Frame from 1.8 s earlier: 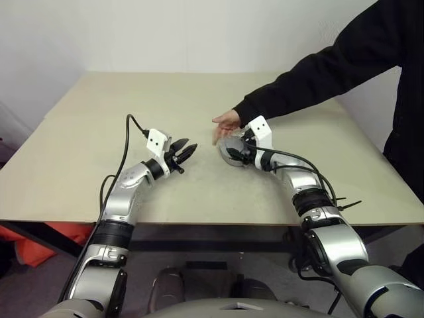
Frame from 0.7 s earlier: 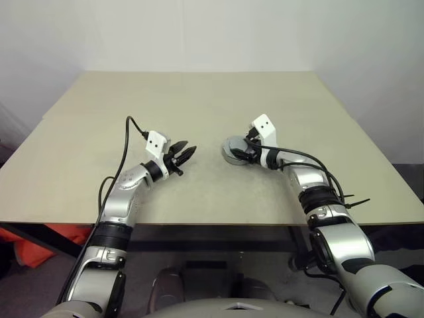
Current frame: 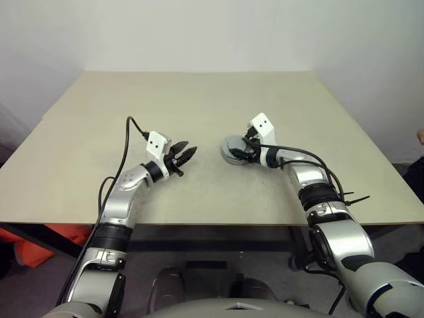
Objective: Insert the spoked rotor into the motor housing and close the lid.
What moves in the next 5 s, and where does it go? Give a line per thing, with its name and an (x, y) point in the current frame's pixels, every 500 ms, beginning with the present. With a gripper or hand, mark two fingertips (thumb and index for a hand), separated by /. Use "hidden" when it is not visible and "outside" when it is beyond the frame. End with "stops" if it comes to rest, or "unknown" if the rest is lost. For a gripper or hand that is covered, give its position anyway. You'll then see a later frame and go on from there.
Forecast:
gray round motor housing with lid: (237, 150) (237, 150) (237, 150) (237, 150) (237, 150) (236, 150) (235, 150) (233, 149) (233, 149) (233, 149) (224, 151)
left gripper: (197, 147)/(189, 142) (197, 147)/(189, 142) (197, 148)/(188, 143) (200, 141)/(193, 138) (215, 136)/(211, 137) (223, 146)/(220, 148) (205, 142)/(201, 145) (186, 139)/(183, 142) (181, 139)/(178, 142) (180, 139)/(178, 142) (177, 138)/(174, 142)
right gripper: (229, 149)/(242, 138) (230, 150)/(243, 138) (230, 150)/(243, 138) (229, 150)/(242, 138) (228, 150)/(241, 138) (228, 147)/(242, 136) (229, 135)/(244, 126) (230, 122)/(247, 115) (240, 129)/(251, 126) (242, 144)/(248, 141) (235, 146)/(240, 143)
human hand: (419, 134)/(421, 142) (408, 131)/(407, 133) (400, 129)/(397, 129) (398, 131)/(394, 130) (397, 132)/(394, 131) (397, 132)/(393, 130) (395, 131)/(392, 130) (394, 130)/(390, 129) (394, 129)/(390, 128) stops

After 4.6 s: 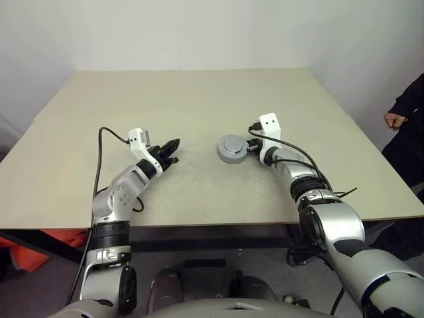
gray round motor housing with lid: (233, 149) (222, 151) (211, 154) (205, 155) (207, 155) (209, 156) (209, 156) (209, 156) (208, 156) (203, 155) (197, 154)
left gripper: (180, 139)/(177, 142) (176, 138)/(174, 142) (173, 137)/(170, 141) (172, 136)/(168, 140) (190, 138)/(186, 140) (203, 145)/(198, 148) (206, 148)/(201, 151) (206, 148)/(200, 151) (203, 148)/(198, 151) (198, 147)/(194, 151) (198, 145)/(193, 151)
right gripper: (242, 144)/(248, 141) (233, 147)/(238, 144) (224, 149)/(228, 146) (218, 150)/(223, 147) (231, 129)/(236, 127) (236, 124)/(242, 122) (231, 143)/(234, 142) (224, 152)/(232, 158) (213, 150)/(224, 162) (203, 147)/(215, 160) (196, 145)/(207, 159)
human hand: (394, 129)/(390, 127) (390, 127)/(387, 126) (387, 125)/(384, 124) (386, 125)/(383, 124) (391, 127)/(387, 126) (393, 129)/(390, 128) (395, 130)/(392, 129) (396, 131)/(392, 130) (393, 131)/(390, 129) (388, 128)/(384, 127) (385, 125)/(381, 124)

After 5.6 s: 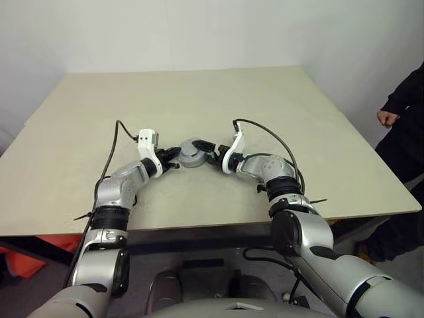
gray round motor housing with lid: (193, 153) (195, 152) (194, 150) (193, 146) (188, 130) (184, 121) (180, 124) (180, 125) (164, 133) (126, 149) (120, 153)
left gripper: (182, 148)/(178, 152) (184, 150)/(180, 154) (182, 150)/(179, 154) (174, 135)/(171, 140) (168, 125)/(166, 135) (170, 117)/(168, 133) (177, 110)/(174, 130) (181, 113)/(178, 127) (165, 124)/(164, 137) (125, 138)/(127, 150) (117, 140)/(120, 155)
right gripper: (191, 142)/(204, 158) (191, 144)/(204, 159) (193, 146)/(202, 156) (195, 140)/(201, 152) (191, 124)/(196, 137) (188, 116)/(191, 130) (185, 118)/(189, 132) (184, 120)/(188, 133) (195, 112)/(203, 128) (196, 115)/(206, 130) (193, 115)/(203, 131)
human hand: (387, 126)/(384, 125) (392, 129)/(389, 127) (394, 131)/(390, 129) (410, 147)/(405, 145) outside outside outside outside outside outside outside

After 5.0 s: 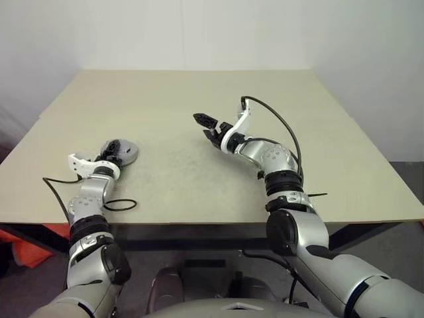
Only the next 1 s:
gray round motor housing with lid: (120, 153) (105, 160) (125, 151)
left gripper: (117, 140)/(120, 155) (82, 144)/(88, 161) (88, 105)/(87, 133)

